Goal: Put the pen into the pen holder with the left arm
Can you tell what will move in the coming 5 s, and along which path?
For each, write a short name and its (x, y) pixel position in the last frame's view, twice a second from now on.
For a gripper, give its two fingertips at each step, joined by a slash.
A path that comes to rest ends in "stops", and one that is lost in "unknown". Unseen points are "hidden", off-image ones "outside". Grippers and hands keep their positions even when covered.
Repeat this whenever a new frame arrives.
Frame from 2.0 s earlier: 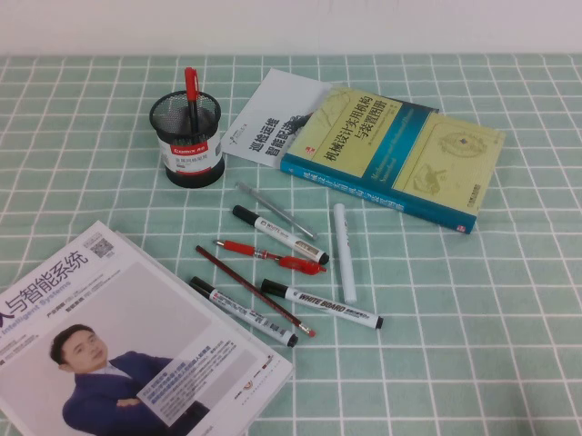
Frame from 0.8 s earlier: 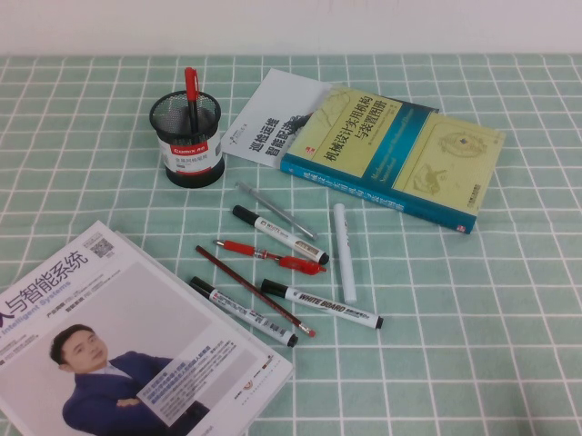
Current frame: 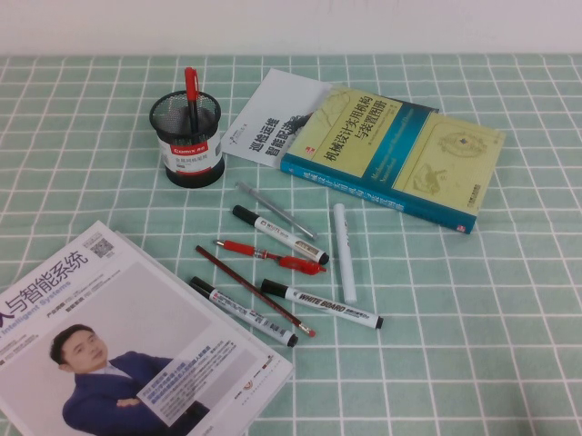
robot's left gripper: outside outside (53, 314)/(53, 314) (136, 290)/(136, 290) (238, 304)/(238, 304) (242, 302)/(242, 302) (252, 298)/(249, 304) (266, 285)/(252, 308) (265, 296)/(252, 317) (266, 298)/(255, 316) (266, 302)/(254, 320)

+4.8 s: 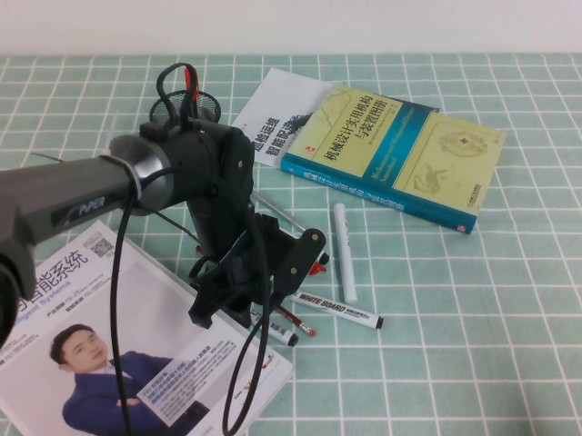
white marker with black cap: (244, 312) (246, 306) (239, 304) (241, 243) (243, 181) (245, 119) (259, 139) (228, 94) (193, 51) (176, 58) (176, 84)
robot's left gripper: (266, 302)/(254, 320) (264, 306)/(258, 315) (255, 306)/(250, 313) (291, 188)/(293, 199) (215, 89)/(225, 92) (251, 109)/(260, 113) (271, 132)/(280, 137) (224, 91)/(234, 93) (188, 39)/(198, 41) (179, 46)/(188, 47) (177, 74)/(186, 74)

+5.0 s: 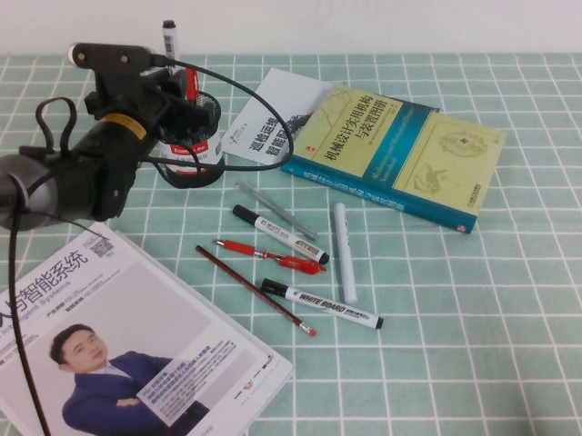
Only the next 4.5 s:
white marker with black cap: (176, 84) (176, 84) (176, 92) (180, 105) (184, 115) stops
robot's left gripper: (177, 74)/(186, 74) (176, 73)/(184, 74) (175, 81)/(188, 82) (156, 73)/(184, 76) outside (24, 207)/(25, 207) (1, 274)/(1, 274) outside outside outside

